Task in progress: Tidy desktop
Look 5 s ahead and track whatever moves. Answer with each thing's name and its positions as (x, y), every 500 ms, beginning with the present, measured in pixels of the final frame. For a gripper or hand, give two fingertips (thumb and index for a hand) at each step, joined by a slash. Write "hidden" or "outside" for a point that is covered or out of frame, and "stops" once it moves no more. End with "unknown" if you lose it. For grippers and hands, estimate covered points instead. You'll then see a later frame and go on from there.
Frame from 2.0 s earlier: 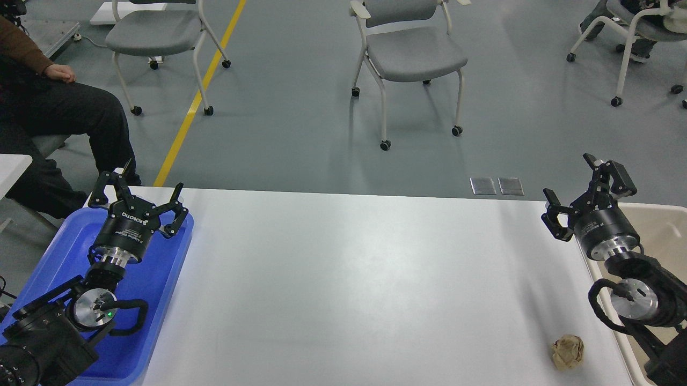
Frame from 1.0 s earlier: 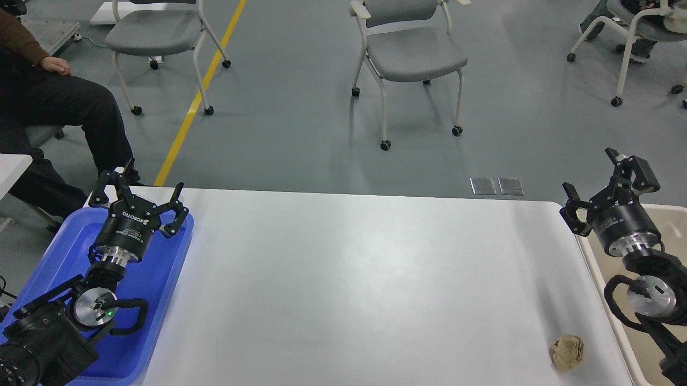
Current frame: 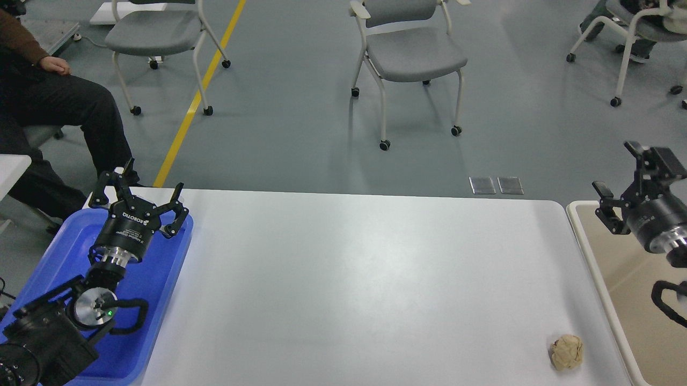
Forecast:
crumpled brown paper ball: (567, 352) (567, 352) (567, 352) (567, 352) (567, 352) (567, 352) (567, 352) (571, 352) (574, 349) (556, 316) (541, 245)
seated person's hand: (65, 62)/(70, 72) (66, 62)/(70, 72) (66, 62)/(70, 72) (67, 64)/(70, 73) (71, 69)/(76, 78) (79, 74)/(83, 84) (82, 77)/(87, 86) (79, 75)/(84, 84) (76, 72)/(80, 81) (69, 66)/(74, 75) (65, 61)/(69, 70)
robot's right gripper: (640, 140)/(608, 176) (561, 192)/(588, 208) (553, 264)/(589, 255) (550, 312)/(584, 297) (549, 328)/(582, 315) (544, 338)/(578, 326) (541, 346)/(574, 334) (553, 344)/(565, 338) (553, 341)/(553, 341) (535, 312)/(535, 312) (505, 229)/(505, 229)

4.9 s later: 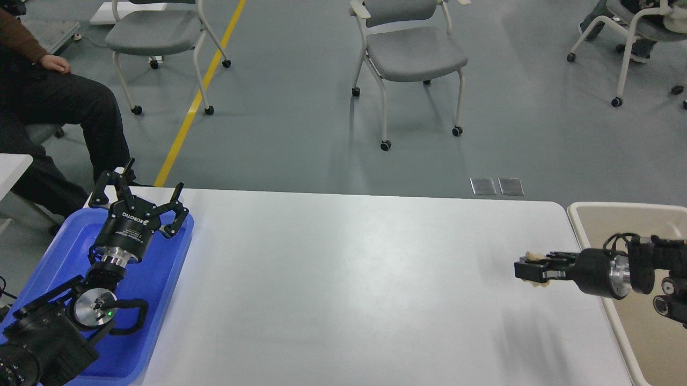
crumpled brown paper ball: (536, 269) (556, 174) (586, 107) hidden hidden (680, 283) (674, 286) hidden hidden hidden hidden
seated person's hand: (65, 61)/(70, 71) (63, 60)/(68, 69) (63, 60)/(67, 68) (70, 66)/(75, 74) (77, 72)/(82, 80) (78, 73)/(83, 81) (75, 70)/(79, 79) (68, 65)/(72, 75) (67, 62)/(72, 71) (68, 61)/(73, 71) (64, 73)/(76, 77)
robot's right gripper: (510, 259)/(510, 259) (513, 136)/(513, 136) (592, 72)/(592, 72) outside outside outside (674, 254)/outside (670, 252)/outside (684, 189)/outside outside outside

